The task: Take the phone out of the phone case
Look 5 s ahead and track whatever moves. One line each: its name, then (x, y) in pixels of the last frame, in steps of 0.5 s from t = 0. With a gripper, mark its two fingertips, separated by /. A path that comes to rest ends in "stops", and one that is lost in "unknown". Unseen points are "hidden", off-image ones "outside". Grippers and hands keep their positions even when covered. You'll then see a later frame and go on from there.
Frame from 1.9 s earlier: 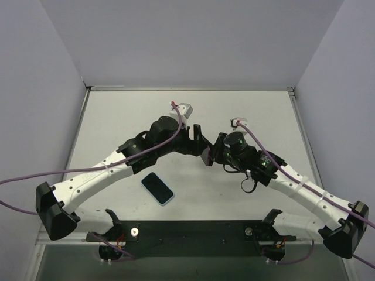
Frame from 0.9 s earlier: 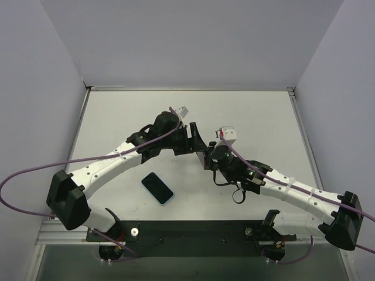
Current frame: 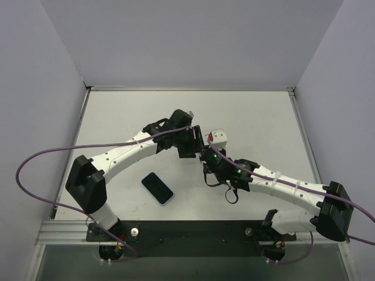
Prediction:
purple phone: (202, 155) (200, 158) (198, 161) (198, 164) (196, 167) (199, 156) (205, 142) (213, 146) (212, 153) stops
black phone case: (203, 155) (202, 158) (200, 160) (200, 161) (200, 161) (227, 156) (257, 153) (257, 160) stops
robot's left gripper: (195, 157)/(207, 154) (193, 162)/(205, 158) (195, 167)/(205, 164) (198, 171)/(204, 169) (198, 173)/(199, 173) (183, 175)/(184, 174) (204, 152)/(205, 151) (212, 153)/(213, 153) (209, 163)/(213, 161) (192, 157)/(207, 154) (140, 143)/(155, 135)
robot's right gripper: (208, 159)/(212, 158) (208, 160)/(212, 160) (208, 160)/(212, 159) (205, 158)/(209, 157) (204, 154)/(208, 153) (231, 144)/(235, 144) (263, 157)/(266, 161) (269, 156)/(279, 171) (264, 153)/(277, 166) (238, 153)/(256, 161) (174, 175)/(196, 167)

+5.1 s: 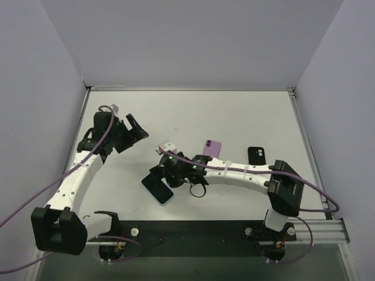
black phone: (158, 188) (158, 188) (159, 188) (166, 186) (173, 176) (170, 178) (169, 176) (168, 158) (167, 145) stops
light blue phone case: (158, 188) (158, 188) (159, 188) (166, 186) (173, 176) (170, 178) (169, 176) (168, 158) (167, 145) stops
robot's left gripper: (133, 144)/(147, 135) (125, 153)/(141, 144) (126, 156)/(142, 146) (133, 170)/(148, 160) (154, 188)/(166, 178) (159, 178)/(169, 167) (166, 173)/(170, 168) (167, 157)/(168, 156) (168, 138)/(168, 137) stops
robot's right gripper: (161, 187)/(180, 175) (157, 200)/(175, 186) (155, 203)/(171, 189) (161, 198)/(174, 189) (169, 182)/(185, 177) (163, 188)/(179, 182) (163, 186)/(179, 181) (175, 171)/(192, 169) (183, 157)/(188, 161) (185, 154)/(188, 158) (179, 152)/(180, 155)

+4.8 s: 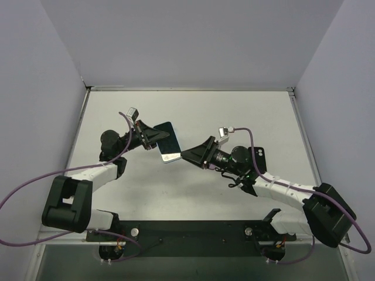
black phone: (168, 142) (168, 142) (167, 133) (166, 125) (165, 115) (161, 102) (156, 95) (156, 95) (157, 101) (157, 108) (157, 114)
light blue phone case: (168, 142) (168, 142) (167, 133) (166, 125) (165, 115) (161, 102) (156, 95) (156, 95) (157, 101) (157, 108) (157, 114)
robot's left gripper: (170, 135)/(169, 134) (170, 135)/(169, 133) (170, 135)/(169, 134) (167, 114)/(166, 113) (166, 107)/(165, 106) (159, 90)/(158, 89) (153, 83)/(151, 82) (155, 85)/(154, 84) (157, 90)/(155, 89) (160, 99)/(158, 97) (161, 103)/(159, 102)
robot's right gripper: (181, 153)/(183, 156) (178, 151)/(178, 152) (178, 148)/(178, 151) (180, 128)/(179, 131) (181, 121)/(179, 124) (180, 105)/(177, 108) (175, 97)/(172, 100) (176, 102)/(173, 104) (171, 113)/(169, 115) (170, 123)/(171, 126) (166, 129)/(168, 131)

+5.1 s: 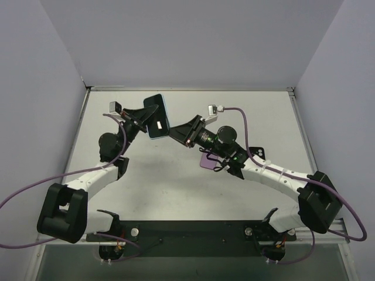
black phone: (156, 117) (166, 126) (190, 133) (205, 142) (209, 147) stops
light blue phone case: (156, 117) (166, 126) (191, 133) (205, 142) (210, 147) (210, 147) (209, 146) (209, 147) (211, 145) (214, 142) (214, 141)
robot's left gripper: (160, 107)/(159, 105) (169, 123)/(168, 121) (182, 143)/(179, 134) (194, 138)/(204, 136) (194, 157)/(207, 156) (199, 155)/(211, 157) (196, 156)/(209, 162) (198, 152)/(211, 159) (199, 150)/(212, 156) (200, 148)/(210, 151) (205, 147)/(205, 147)
robot's right gripper: (165, 131)/(166, 132) (173, 144)/(175, 145) (200, 143)/(203, 144) (214, 152)/(217, 153) (215, 156)/(219, 156) (215, 155)/(219, 155) (214, 153)/(217, 154) (212, 155)/(215, 156) (213, 154)/(217, 155) (212, 150)/(216, 151) (209, 148)/(212, 149)

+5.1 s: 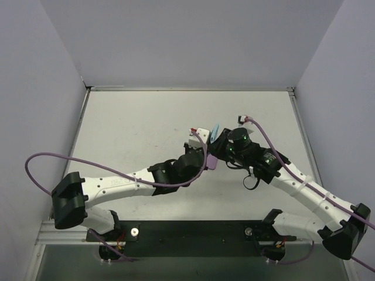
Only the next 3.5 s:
black phone: (210, 146) (194, 144) (171, 133) (159, 146) (165, 151) (162, 153) stops
light blue phone case: (214, 141) (214, 149) (228, 154) (235, 148) (237, 133) stops
robot's left gripper: (205, 148)/(205, 148) (183, 142)/(183, 142) (166, 134)/(166, 134) (151, 147)/(151, 147) (157, 153)/(157, 153) (146, 162)/(155, 154) (137, 150)/(150, 143) (132, 151)/(146, 146)
robot's right gripper: (209, 149)/(212, 150) (217, 163)/(221, 164) (230, 161)/(234, 162) (239, 155)/(241, 157) (241, 137)/(243, 140) (244, 131)/(258, 146) (248, 147)/(265, 161) (255, 164)/(273, 179)

